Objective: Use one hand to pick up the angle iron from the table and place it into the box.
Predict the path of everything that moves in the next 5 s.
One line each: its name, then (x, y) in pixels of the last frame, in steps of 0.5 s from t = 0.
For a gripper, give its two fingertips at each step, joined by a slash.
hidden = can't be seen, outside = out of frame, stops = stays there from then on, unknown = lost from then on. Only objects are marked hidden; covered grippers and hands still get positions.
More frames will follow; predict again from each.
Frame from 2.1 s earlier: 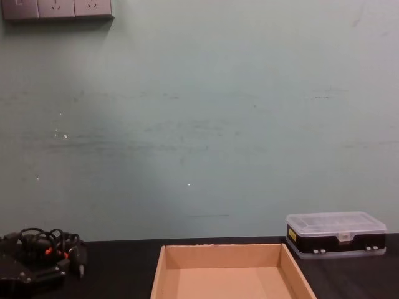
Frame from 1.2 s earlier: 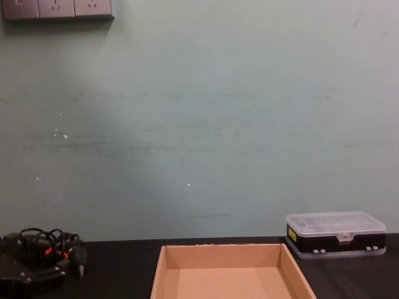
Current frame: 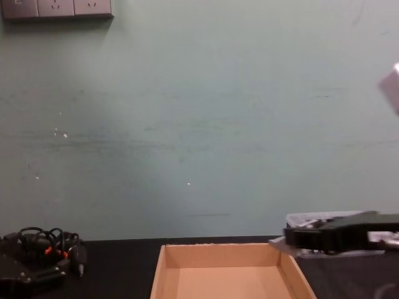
silver angle bracket: (295, 239) (276, 251) (256, 263) (255, 269) (256, 279) stops
right gripper: (287, 237)/(309, 229) (267, 250)/(286, 242) (246, 263)/(263, 255) (246, 268)/(263, 259) (241, 272)/(271, 256) (238, 273)/(275, 254) (242, 272)/(280, 250) (256, 282)/(296, 260) (277, 298)/(319, 284) (285, 298)/(328, 297) outside

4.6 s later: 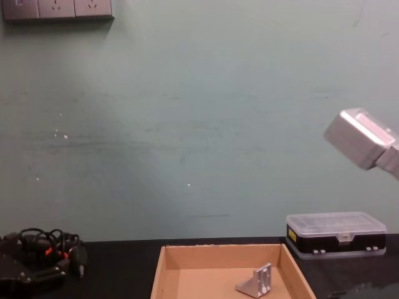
silver angle bracket: hidden hidden hidden hidden hidden hidden hidden hidden (250, 255) (242, 262) (228, 274)
right gripper: (287, 298)/(330, 298) outside outside outside outside outside outside (265, 298)/(274, 298) (260, 265)/(269, 262) (248, 249)/(256, 245) (232, 262)/(239, 257)

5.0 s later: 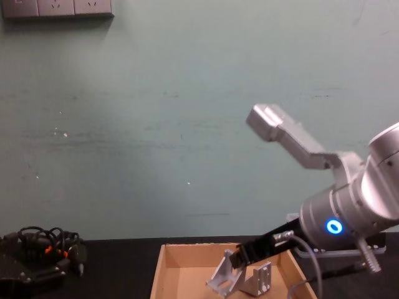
silver angle bracket: (228, 274) (228, 281) (228, 288) stops
right gripper: (232, 262)/(239, 257) (225, 269)/(237, 260) (219, 276)/(235, 263) (212, 281)/(235, 264) (213, 276)/(244, 259) (235, 280)/(277, 260) (293, 298)/(334, 285) outside outside outside outside

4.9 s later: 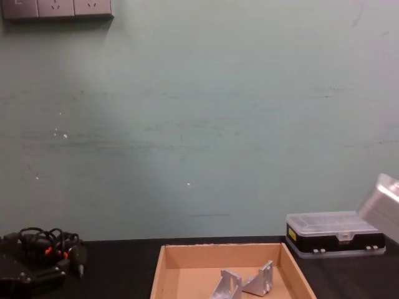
silver angle bracket: hidden hidden hidden hidden hidden hidden hidden (280, 298) (242, 255) (218, 265) hidden
right gripper: outside outside outside outside outside outside outside (284, 298)/(298, 298) (242, 264)/(256, 255) (216, 273)/(229, 265) (211, 283)/(224, 273)

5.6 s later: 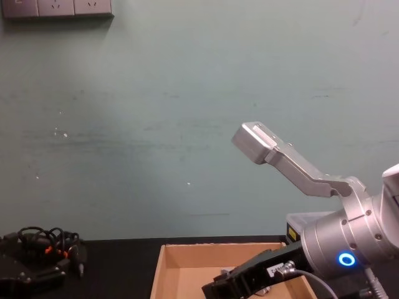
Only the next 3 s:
right gripper: (205, 293)/(218, 282) (208, 286)/(231, 270) (212, 278)/(244, 258) (223, 267)/(265, 245) (260, 249)/(308, 229) (266, 251)/(316, 232) (265, 251)/(315, 232)

